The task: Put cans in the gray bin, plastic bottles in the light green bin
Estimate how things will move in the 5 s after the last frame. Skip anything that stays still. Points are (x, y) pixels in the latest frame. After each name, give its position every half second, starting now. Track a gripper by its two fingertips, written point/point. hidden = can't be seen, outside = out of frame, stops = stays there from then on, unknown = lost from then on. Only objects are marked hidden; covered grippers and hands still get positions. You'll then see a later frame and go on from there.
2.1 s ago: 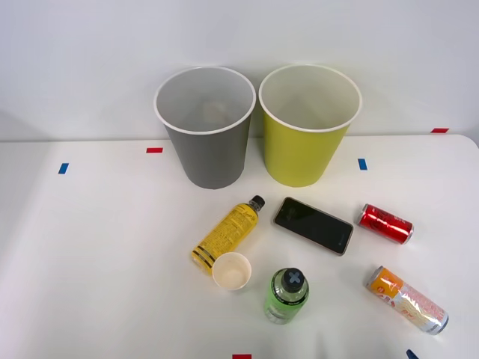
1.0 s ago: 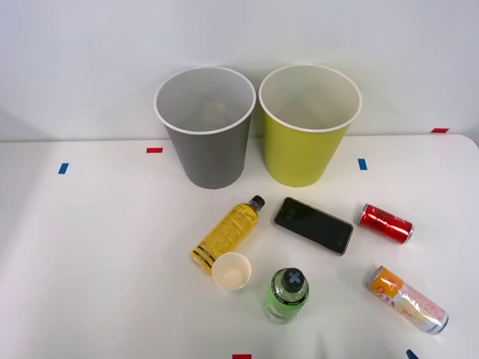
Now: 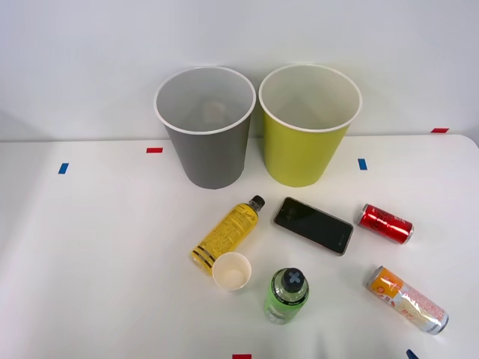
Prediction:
robot's right gripper: outside/(407, 355) outside/(407, 355) (354, 357)/(419, 348) (363, 333)/(425, 319) (376, 329)/(430, 303) (418, 312)/(466, 278) (401, 302)/(443, 262) (399, 311)/(433, 265) (393, 310)/(425, 269) (383, 306)/(415, 268) (381, 307)/(412, 269)

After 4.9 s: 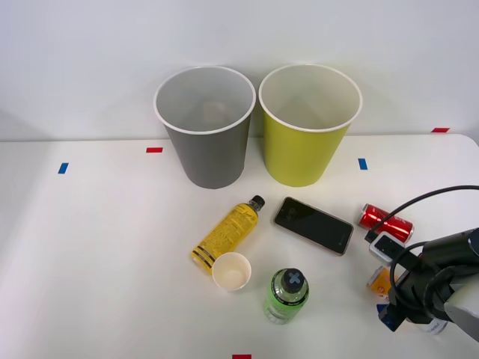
orange and white can: (407, 300) (409, 300) (411, 299) (409, 298) (402, 266) (358, 204) (329, 150) (276, 99) (232, 76) (208, 65) hidden
robot's right gripper: (381, 306)/(413, 268) (377, 307)/(408, 270) (383, 300)/(404, 275) (393, 287)/(393, 286) (384, 250)/(385, 250) (343, 190)/(344, 190) (316, 133)/(317, 133) (264, 78)/(265, 78) (208, 55)/(208, 55) (189, 53)/(205, 48) (192, 59)/(236, 39)

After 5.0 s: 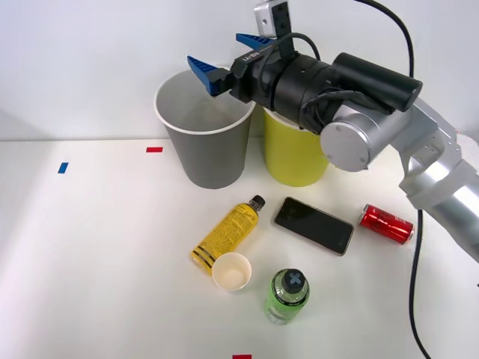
robot's right gripper: (192, 59)/(236, 39) (251, 100)/(294, 79) (331, 152)/(377, 133) (369, 220)/(426, 211) (383, 245)/(444, 246) (392, 258)/(456, 259) (388, 286)/(450, 286) (368, 339)/(433, 333) outside/(423, 353) outside/(415, 358) outside

